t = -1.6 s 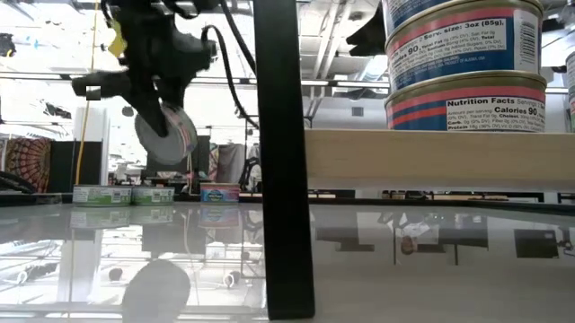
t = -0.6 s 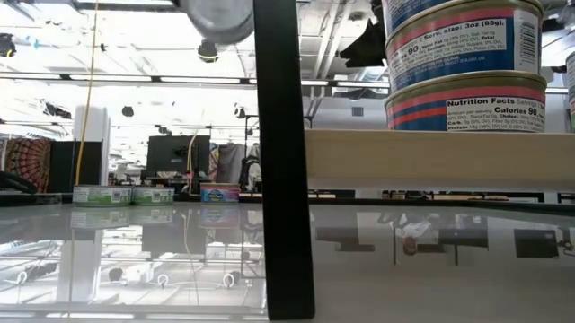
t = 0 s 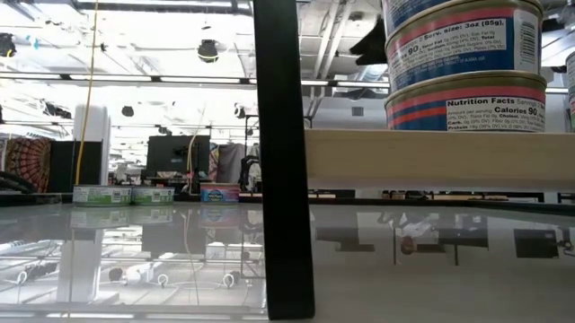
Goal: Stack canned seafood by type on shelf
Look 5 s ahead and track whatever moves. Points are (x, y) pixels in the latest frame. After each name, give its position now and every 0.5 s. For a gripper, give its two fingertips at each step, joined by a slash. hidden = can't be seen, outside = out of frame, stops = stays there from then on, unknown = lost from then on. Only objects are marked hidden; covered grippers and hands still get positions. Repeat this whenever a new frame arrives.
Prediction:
silver can with pink label: hidden hidden (319, 0) hidden hidden (324, 1) (329, 7) (384, 18) hidden hidden hidden
robot's left gripper: outside outside outside outside outside outside outside (304, 22)/(306, 25) (278, 50)/(277, 58) (245, 27)/(247, 26) (244, 32)/(246, 29)
robot's right gripper: (350, 60)/(355, 70) (383, 52)/(384, 65) outside/(370, 15) outside/(335, 16) outside/(325, 18) outside outside (386, 7)/(382, 22) outside/(509, 13) outside outside

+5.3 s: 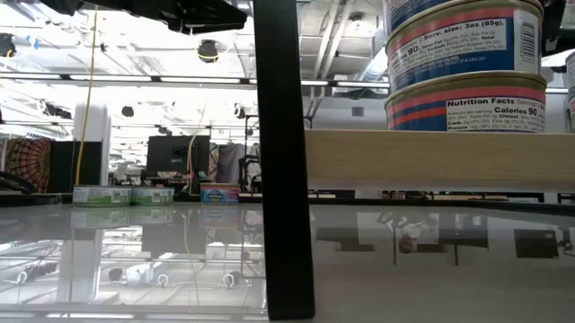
gold can with blue and pink label: (220, 193) (220, 193) (220, 193) (220, 193) (220, 193) (221, 192) (225, 189) (229, 186) (235, 184) (241, 184) (243, 184)
robot's left gripper: (245, 23)/(248, 19) (245, 29)/(246, 22) (250, 58)/(254, 50) (230, 99)/(236, 102) (219, 152)/(224, 159) (221, 179)/(218, 193) (214, 196)/(214, 197) (201, 178)/(201, 178) (220, 133)/(219, 134) (241, 117)/(243, 123) (242, 107)/(247, 113)
robot's right gripper: outside outside (527, 58)/(527, 94) (357, 85)/(372, 95) (336, 129)/(347, 131) (322, 102)/(334, 106) (325, 105)/(337, 107) (327, 107)/(338, 110) (328, 107)/(338, 110) (349, 94)/(359, 98) (348, 105)/(357, 108)

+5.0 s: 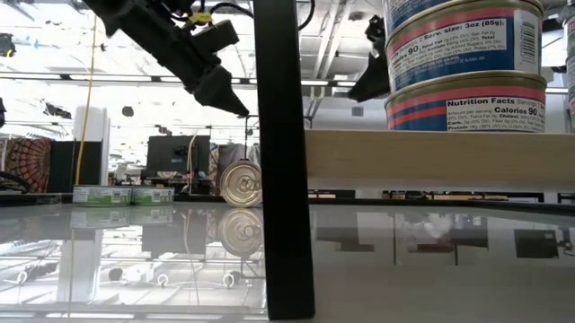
gold can with blue and pink label: (243, 184) (242, 184) (239, 184) (227, 184) (216, 183) (209, 181) (211, 177) (212, 173) (244, 120) (300, 29) (317, 1)
robot's left gripper: (242, 107)/(247, 113) (253, 109)/(257, 111) (260, 146)/(260, 147) (259, 174)/(254, 176) (251, 175)/(247, 175) (224, 150)/(226, 149) (218, 176)/(214, 180) (215, 180)/(210, 182) (248, 126)/(248, 127) (307, 19)/(308, 16) outside
robot's right gripper: (348, 105)/(357, 108) (355, 94)/(363, 99) (355, 96)/(363, 99) (354, 94)/(361, 98) (354, 94)/(361, 98) (354, 94)/(361, 98) (353, 92)/(359, 98) (353, 92)/(359, 97) (351, 88)/(355, 94) (337, 39)/(336, 52) (357, 45)/(354, 61)

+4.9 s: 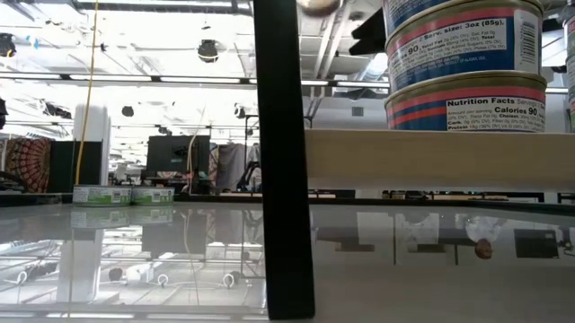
robot's left gripper: outside outside outside outside outside outside outside (289, 39)/(293, 23) (190, 125)/(197, 121) (186, 134)/(197, 139) (148, 156)/(155, 170)
robot's right gripper: (351, 47)/(349, 61) (402, 30)/(390, 51) (435, 13)/(424, 43) (444, 12)/(431, 43) (444, 13)/(431, 44) (444, 13)/(431, 44) (444, 13)/(430, 44) (428, 18)/(416, 47) (404, 18)/(400, 47) (364, 42)/(368, 62) (351, 25)/(360, 37)

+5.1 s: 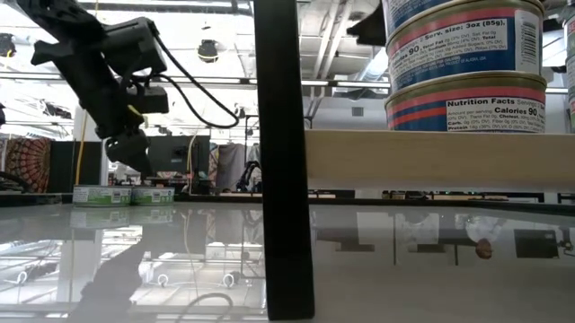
silver can with green label: (153, 196) (153, 196) (157, 187) (165, 183) (175, 183) (171, 183) (164, 182) (159, 182) (208, 121) (269, 47) (306, 2)
robot's left gripper: (147, 156)/(152, 171) (156, 174)/(157, 187) (150, 196)/(150, 200) (152, 205)/(152, 205) (172, 169)/(172, 169) (189, 149)/(189, 151) (199, 150)/(195, 159) (171, 180)/(159, 188) (196, 153)/(191, 158) (284, 23)/(284, 25) outside
robot's right gripper: (349, 38)/(358, 47) (343, 39)/(353, 48) (343, 38)/(352, 47) (342, 36)/(352, 46) (342, 36)/(352, 46) (342, 37)/(352, 47) (342, 41)/(350, 50) (343, 42)/(351, 51) (343, 39)/(350, 50) (364, 10)/(365, 24) outside

